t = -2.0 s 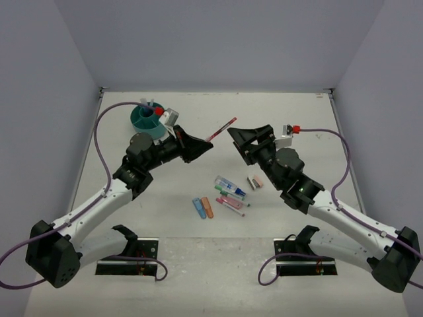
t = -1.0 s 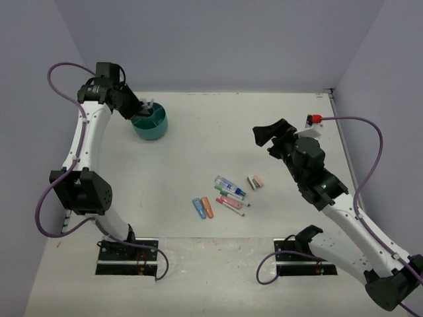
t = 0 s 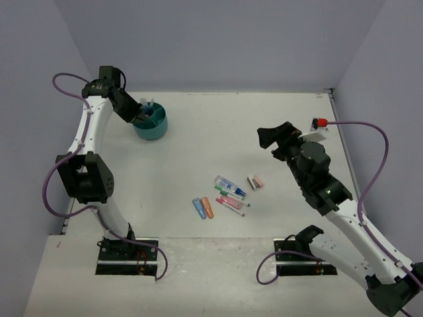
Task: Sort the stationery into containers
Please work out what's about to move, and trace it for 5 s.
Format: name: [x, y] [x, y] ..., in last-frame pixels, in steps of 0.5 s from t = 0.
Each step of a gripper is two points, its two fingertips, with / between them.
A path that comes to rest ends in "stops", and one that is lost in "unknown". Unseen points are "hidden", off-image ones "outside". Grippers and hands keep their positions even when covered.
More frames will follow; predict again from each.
red pen: [141, 116] [143, 115] [145, 111] stops
robot's left gripper: [145, 120]/[146, 119] [147, 120]/[148, 119] [143, 124]/[153, 110] [135, 122]/[150, 105] [136, 155]/[154, 147] [177, 155]/[199, 159] [215, 148]/[226, 166] [189, 137]/[207, 153] [157, 132]/[181, 139] [160, 136]/[184, 143] [166, 138]/[188, 146]
robot's right gripper: [260, 129]/[278, 139] [260, 129]/[278, 139] [257, 131]/[275, 139] [241, 139]/[262, 139] [229, 181]/[239, 175] [239, 175]/[257, 174] [268, 154]/[288, 159] [245, 176]/[259, 174] [235, 187]/[242, 184] [237, 192]/[243, 188] [238, 187]/[241, 184]

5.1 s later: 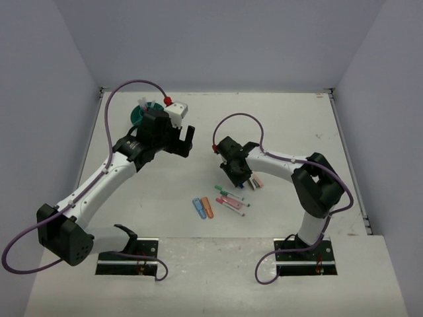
clear spray bottle with blue cap: [231, 178] [216, 170] [218, 169] [219, 169] [216, 152] [213, 134] [211, 134] [210, 134] [214, 134] [224, 134] [228, 139]
robot's left gripper: [169, 137]/[191, 146] [201, 135]/[211, 156] [210, 148]/[211, 168] [212, 157]/[212, 164] [200, 131]/[204, 136] [192, 125]/[194, 129] [196, 125]/[197, 130] [197, 124]/[198, 129] [200, 123]/[204, 138] [206, 115]/[218, 138] [224, 139]/[226, 162]
robot's right gripper: [237, 185]/[241, 182] [223, 182]/[225, 178] [223, 183]/[224, 178] [224, 180]/[225, 175] [227, 154]/[241, 139] [220, 138]/[224, 135] [219, 128]/[220, 126] [215, 129]/[216, 127] [215, 130]/[216, 129] [223, 118]/[227, 114] [229, 145]/[233, 140]

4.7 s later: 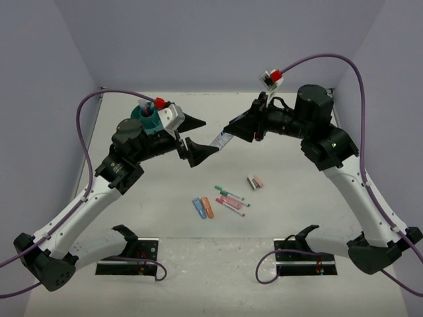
clear spray bottle with blue cap: [227, 133] [229, 142] [231, 150] [231, 150] [230, 146] [224, 135] [186, 113] [113, 83] [120, 92] [124, 97] [128, 102]
robot's left gripper: [207, 123]/[218, 147] [227, 141]/[228, 161] [233, 147]/[232, 159] [233, 151]/[232, 157] [233, 146]/[233, 152] [231, 141]/[233, 147] [184, 101]/[191, 103] [113, 86]/[119, 84] [120, 95]/[125, 93] [124, 102]/[130, 100] [127, 105]/[132, 103]
robot's right gripper: [225, 127]/[229, 123] [230, 146]/[233, 141] [226, 148]/[230, 143] [226, 145]/[230, 140] [217, 136]/[220, 132] [215, 131]/[233, 118] [255, 119]/[280, 112] [242, 137]/[264, 128] [240, 138]/[259, 127] stops

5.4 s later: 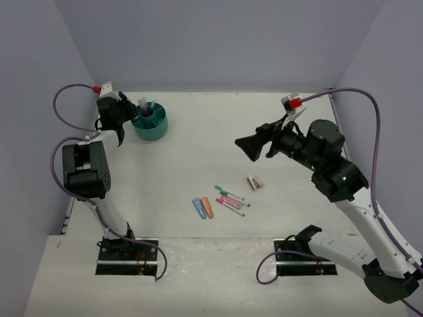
clear spray bottle with blue cap: [130, 106] [138, 108] stops
orange highlighter: [208, 207] [208, 207] [208, 207] [208, 207] [208, 207] [208, 207] [208, 207] hidden [198, 165] [190, 145] [178, 114]
robot's left gripper: [129, 108]/[134, 106] [128, 108]/[137, 105] [103, 107]/[121, 93] [117, 134]/[135, 122] [128, 156]/[149, 149] [130, 156]/[151, 150] [130, 156]/[151, 151] [146, 156]/[164, 152] [184, 151]/[193, 151] [201, 158]/[203, 158] [192, 123]/[194, 123]
robot's right gripper: [237, 140]/[256, 128] [234, 141]/[253, 130] [226, 142]/[245, 133] [218, 176]/[226, 171] [205, 197]/[213, 193] [204, 206]/[211, 203] [206, 210]/[213, 207] [211, 198]/[215, 196] [200, 169]/[204, 167] [199, 168]/[203, 165] [199, 165]/[222, 153]

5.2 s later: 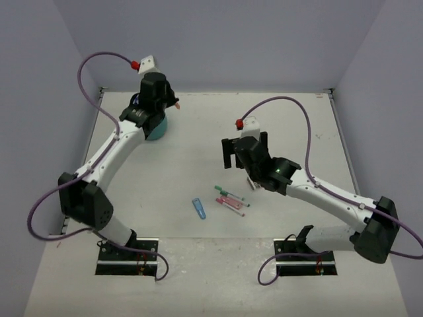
blue highlighter: [199, 208] [199, 208] [199, 208] [199, 208] [199, 208] [199, 208] hidden [203, 160] [209, 158] hidden hidden
robot's left gripper: [171, 93]/[173, 92] [156, 93]/[158, 92] [144, 94]/[146, 93] [143, 95]/[153, 91] [123, 73]/[147, 61] [120, 110]/[145, 101] [139, 134]/[161, 129] [186, 141]/[198, 137] [208, 147]/[211, 146] [210, 135]/[211, 135] [167, 79]/[168, 78]
robot's right gripper: [226, 154]/[251, 148] [232, 154]/[257, 150] [226, 159]/[251, 154] [221, 163]/[245, 156] [197, 193]/[210, 187] [194, 211]/[205, 205] [202, 209]/[204, 208] [205, 165]/[208, 163] [211, 161]/[214, 159] [206, 161]/[229, 150] [229, 153]/[254, 148]

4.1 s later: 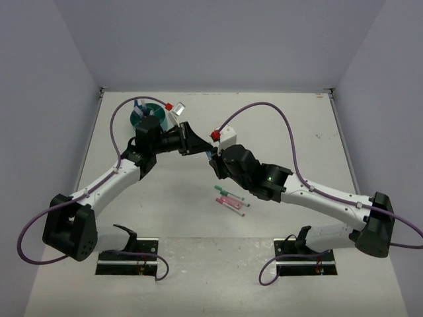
robot's left gripper: [211, 147]/[212, 147] [201, 116]/[202, 116] [157, 86]/[158, 85] [148, 95]/[150, 94] [144, 99]/[154, 96] [145, 88]/[166, 80] [149, 109]/[171, 104] [164, 122]/[185, 121] [165, 125]/[186, 125] stops
robot's right gripper: [212, 160]/[215, 159] [213, 159]/[237, 150] [228, 155]/[253, 150] [224, 159]/[248, 153] [224, 161]/[247, 154] [229, 176]/[241, 170] [228, 201]/[234, 197] [230, 205]/[235, 201] stops

